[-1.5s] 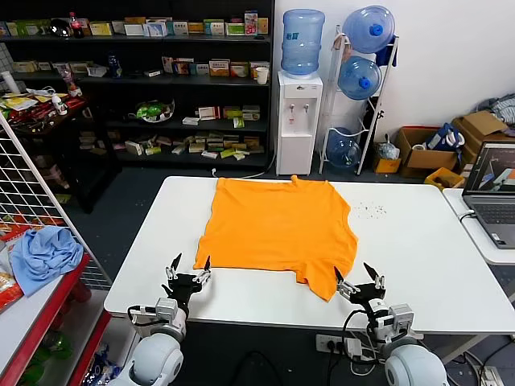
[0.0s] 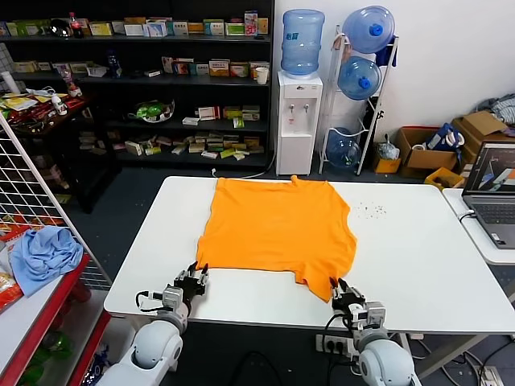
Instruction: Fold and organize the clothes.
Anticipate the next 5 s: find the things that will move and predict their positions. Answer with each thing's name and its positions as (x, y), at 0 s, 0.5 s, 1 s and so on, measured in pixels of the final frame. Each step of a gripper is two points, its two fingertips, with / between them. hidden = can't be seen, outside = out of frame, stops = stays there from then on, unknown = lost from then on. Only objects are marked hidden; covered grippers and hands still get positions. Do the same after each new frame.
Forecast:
orange T-shirt: (280, 229) (280, 236) (281, 242) (280, 237) (280, 230) (280, 229) (280, 229) (280, 229) (283, 230) (289, 237) (292, 250)
robot's left gripper: (195, 263)/(207, 265) (198, 268)/(199, 268) (196, 271)/(198, 271) (204, 260)/(205, 261) (211, 240)/(213, 240) (209, 235)/(217, 239) (195, 243)/(219, 252) (196, 246)/(219, 253) (204, 255)/(213, 258) (204, 265)/(206, 266) (199, 284)/(201, 284)
robot's right gripper: (338, 280)/(331, 281) (342, 281)/(340, 281) (357, 289)/(354, 289) (359, 265)/(357, 265) (353, 242)/(351, 242) (353, 235)/(342, 237) (375, 252)/(348, 257) (375, 264)/(350, 269) (367, 270)/(360, 271) (377, 274)/(374, 274) (386, 289)/(383, 290)

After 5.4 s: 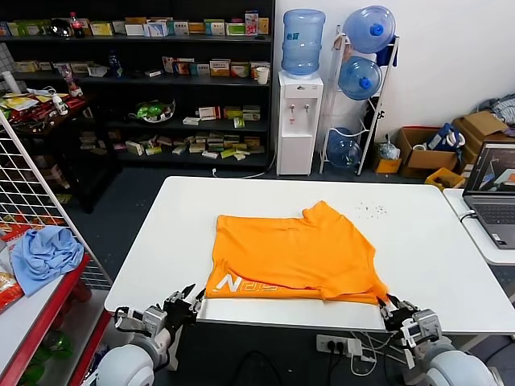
orange T-shirt: (294, 257) (294, 257) (294, 257) (294, 257) (291, 255) (289, 254) (288, 254) (289, 265) (292, 270) (293, 271) (285, 270)
robot's left gripper: (195, 285)/(206, 290) (193, 256)/(220, 265) (204, 224)/(230, 231) (212, 210)/(236, 215) (209, 217)/(231, 220) (216, 221)/(224, 222) (215, 219)/(216, 220) (213, 235)/(214, 235) (212, 258)/(220, 260) (204, 258)/(227, 262) (209, 269)/(225, 272)
robot's right gripper: (391, 295)/(378, 298) (397, 259)/(367, 265) (385, 222)/(358, 225) (369, 210)/(345, 211) (350, 215)/(335, 216) (341, 217)/(339, 218) (346, 213)/(344, 213) (367, 239)/(365, 239) (374, 262)/(364, 264) (385, 267)/(357, 271) (386, 271)/(354, 277)

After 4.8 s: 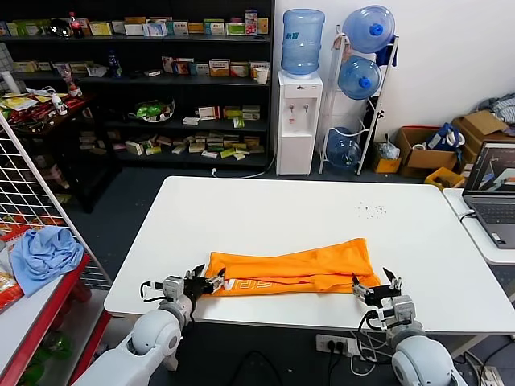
orange T-shirt: (293, 271) (272, 269) (252, 268) (236, 265) (229, 262) (246, 262) (253, 263) (253, 263) (253, 263) (253, 263) (245, 262)
robot's left gripper: (203, 266)/(226, 269) (218, 273)/(226, 274) (199, 266)/(201, 266) (144, 244)/(146, 244) (182, 243)/(184, 243) (242, 248)/(244, 248) (274, 250)/(286, 250) (247, 243)/(273, 242) (211, 251)/(235, 255) (206, 255)/(229, 259) (217, 258)/(231, 259)
robot's right gripper: (386, 270)/(355, 275) (385, 270)/(353, 275) (383, 261)/(351, 267) (382, 257)/(350, 262) (385, 255)/(353, 260) (393, 256)/(361, 260) (391, 254)/(359, 258) (380, 251)/(349, 256) (380, 254)/(349, 259) stops

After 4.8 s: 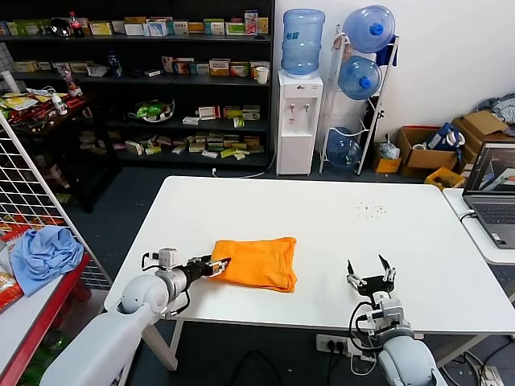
orange T-shirt: (253, 263) (233, 261) (213, 259) (170, 253) (114, 243) (93, 240) (135, 244) (163, 247) (223, 242) (256, 243) (261, 244)
robot's left gripper: (212, 257)/(231, 260) (222, 257)/(229, 257) (209, 256)/(211, 257) (142, 243)/(144, 243) (73, 218)/(75, 220) (74, 215)/(77, 216) (137, 229)/(139, 230) (195, 239)/(198, 240) (259, 233)/(262, 233) (292, 229)/(302, 229) (249, 229)/(276, 234)
robot's right gripper: (382, 257)/(351, 262) (383, 257)/(351, 262) (372, 252)/(342, 258) (355, 246)/(325, 253) (342, 243)/(312, 251) (338, 247)/(309, 255) (348, 251)/(318, 258) (365, 252)/(334, 259) (395, 258)/(362, 263) (409, 257)/(376, 260) (406, 250)/(373, 253)

